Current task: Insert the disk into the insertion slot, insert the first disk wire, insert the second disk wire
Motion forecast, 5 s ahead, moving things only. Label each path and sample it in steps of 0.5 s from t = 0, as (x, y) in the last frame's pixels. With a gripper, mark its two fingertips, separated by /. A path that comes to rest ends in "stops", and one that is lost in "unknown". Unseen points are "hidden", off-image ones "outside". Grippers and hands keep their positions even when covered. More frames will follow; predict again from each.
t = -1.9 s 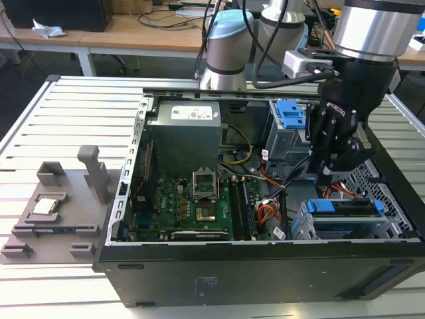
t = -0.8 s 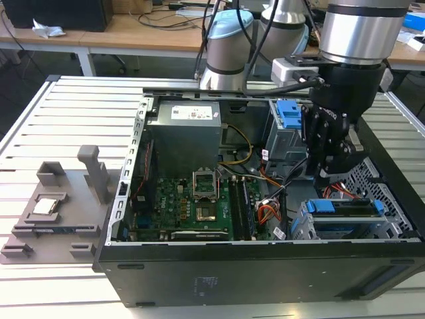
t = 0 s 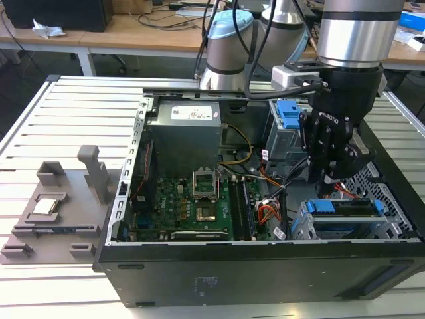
gripper: (316, 181)/(326, 191) (319, 184)/(323, 189) (320, 186)/(322, 187) (324, 178)/(326, 180) (326, 182)/(328, 183) (325, 181)/(329, 185) (320, 177)/(327, 184) (318, 178)/(325, 185) (317, 179)/(324, 186) stops

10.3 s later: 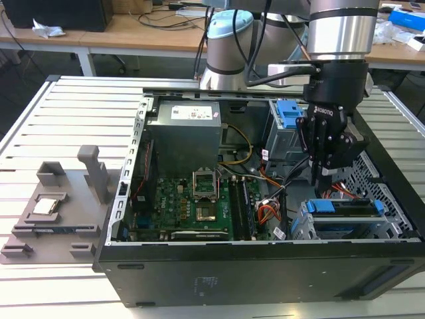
black SATA cable: (297, 169) (298, 167) (299, 167) (299, 167) (300, 166) (302, 165) stops
gripper: (320, 184)/(324, 186) (323, 181)/(327, 183) (326, 187)/(330, 190) (326, 189)/(330, 193) (330, 189)/(334, 193) (334, 190)/(338, 194) (336, 192)/(340, 196) (337, 193)/(339, 195) stops

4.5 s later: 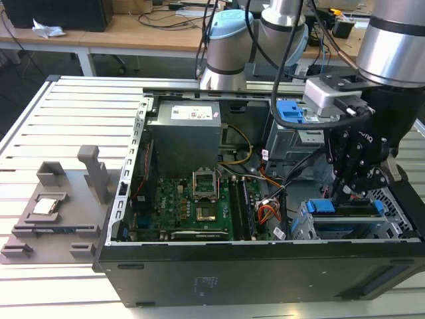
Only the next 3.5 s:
gripper: (340, 195)/(342, 197) (340, 193)/(342, 195) (345, 195)/(347, 197) (348, 194)/(350, 197) (350, 194)/(351, 197) (351, 197)/(352, 199) stops

